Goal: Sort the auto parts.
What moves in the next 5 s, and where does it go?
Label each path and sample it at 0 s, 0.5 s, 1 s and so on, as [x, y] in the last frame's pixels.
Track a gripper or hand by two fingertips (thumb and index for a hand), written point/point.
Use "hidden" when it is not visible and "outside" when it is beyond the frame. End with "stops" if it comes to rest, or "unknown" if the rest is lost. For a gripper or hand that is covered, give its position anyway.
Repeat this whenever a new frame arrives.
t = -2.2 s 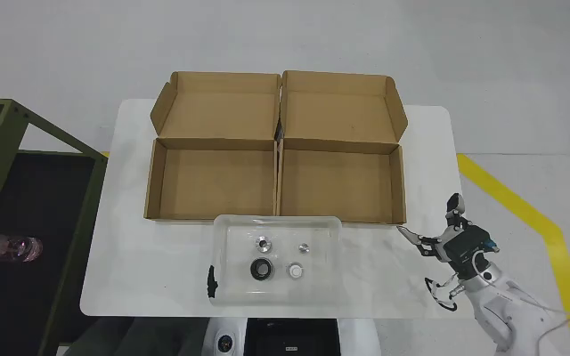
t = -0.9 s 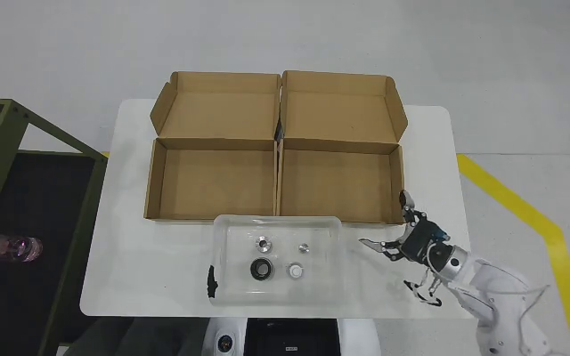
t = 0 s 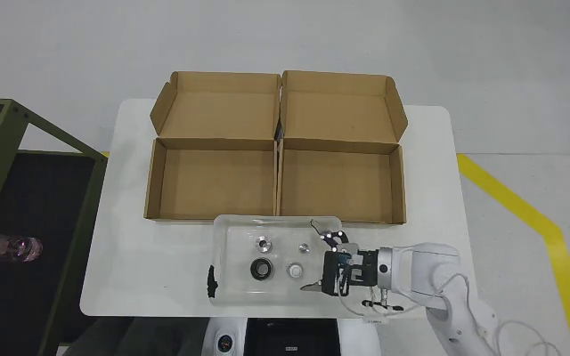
small bottle with white cap: [295, 271] [295, 271] [295, 271] [294, 269] [293, 268] [290, 268] [291, 256] [304, 230] [311, 204] [306, 179] [304, 163]
robot's right gripper: [302, 292]/[309, 224] [294, 304]/[295, 236] [295, 299]/[296, 235] [289, 286]/[290, 249] [286, 278]/[286, 258] [282, 282]/[281, 260] [286, 269]/[286, 247] [298, 244]/[299, 221] [304, 216]/[307, 192] [299, 188]/[304, 167] [297, 168]/[303, 151]

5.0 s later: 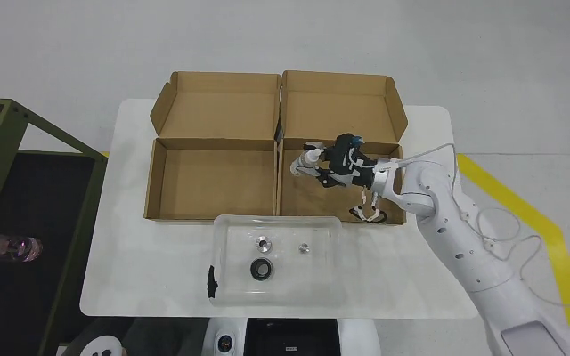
small silver-topped part: [304, 248] [304, 248] [304, 248] [304, 248] hidden hidden hidden [304, 248] [304, 248] [298, 248] [291, 248]
robot's right gripper: [297, 168]/[303, 151] [296, 163]/[303, 148] [296, 166]/[304, 150] [292, 175]/[307, 138] [293, 194]/[305, 147] [291, 231]/[298, 180] [289, 261]/[291, 214] [294, 273]/[293, 231] [300, 271]/[299, 232] [301, 262]/[300, 235] [296, 254]/[296, 245]

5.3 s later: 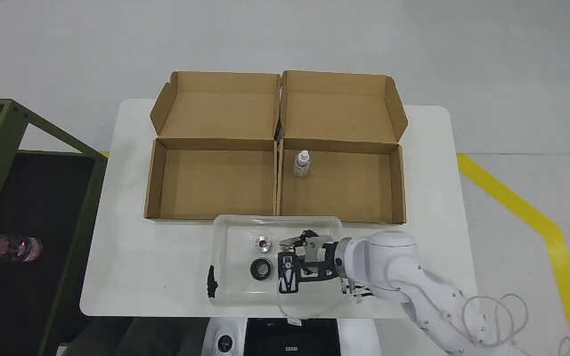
small silver-topped part: [288, 248] [268, 242] [277, 222] [293, 198] [309, 178] [316, 179] [322, 179] hidden hidden hidden hidden
robot's right gripper: [285, 254]/[285, 245] [266, 249]/[266, 239] [266, 227]/[268, 216] [285, 204]/[288, 193] [306, 184]/[309, 174] [312, 184]/[314, 175] [316, 180]/[319, 172] [317, 181]/[319, 174] [314, 185]/[319, 169] [313, 186]/[320, 163] [301, 206]/[308, 181]

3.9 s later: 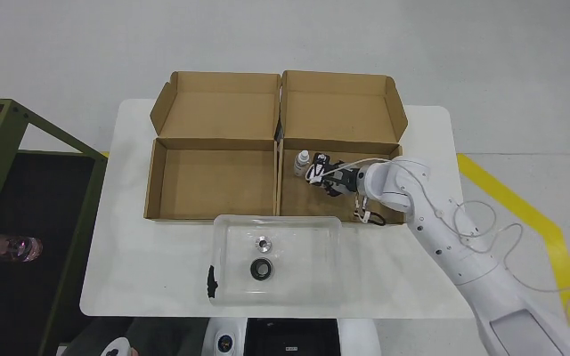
silver metal bushing: [264, 244] [264, 244] [264, 244] [264, 244] [264, 244] [264, 244] [264, 244] hidden hidden hidden [251, 245]
robot's right gripper: [315, 183]/[318, 171] [313, 185]/[320, 163] [305, 201]/[312, 176] [281, 232]/[285, 205] [264, 256]/[265, 230] [267, 256]/[269, 232] [268, 256]/[270, 232] [264, 256]/[266, 231] [260, 256]/[261, 232] [255, 254]/[255, 238] [248, 255]/[248, 238]

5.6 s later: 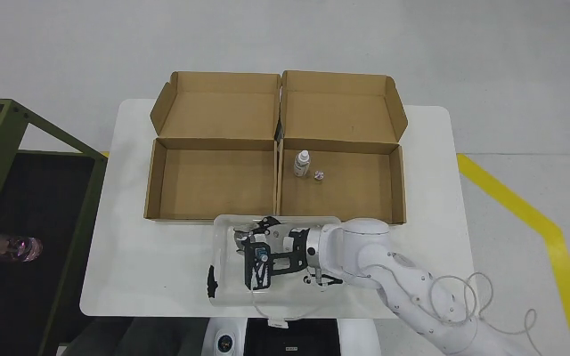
silver metal bushing: [243, 240] [245, 222] [247, 193] hidden hidden hidden hidden hidden hidden [254, 169] [254, 169]
human hand: outside outside outside outside outside [16, 335]/[62, 318] [17, 335]/[61, 318] [13, 337]/[57, 319] [3, 351]/[28, 335] outside outside
robot's right gripper: [238, 249]/[238, 229] [239, 231]/[241, 211] [241, 204]/[244, 185] [238, 189]/[241, 172] [243, 177]/[246, 162] [248, 175]/[252, 160] [249, 175]/[252, 161] [247, 178]/[251, 159] [229, 175]/[232, 152] [214, 208]/[216, 181] [227, 245]/[227, 216]

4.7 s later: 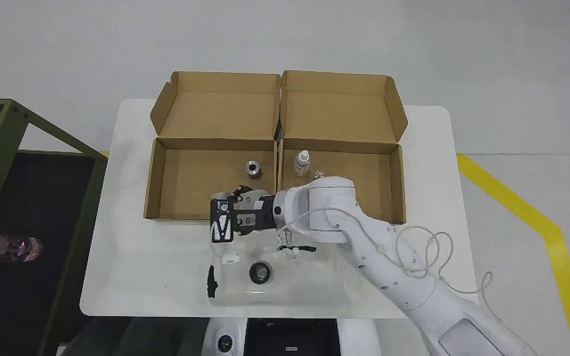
black bearing ring: [260, 272] [260, 272] [260, 272] [260, 272] [260, 272] [258, 272] [250, 272] [244, 266] [244, 250] [245, 227] [243, 203]
robot's right gripper: [217, 225]/[217, 197] [234, 257]/[234, 228] [245, 287]/[243, 257] [255, 291]/[252, 258] [260, 292]/[256, 251] [256, 289]/[252, 254] [248, 286]/[245, 258] [239, 281]/[235, 251] [240, 266]/[237, 234] [241, 245]/[240, 213] [237, 212]/[238, 182]

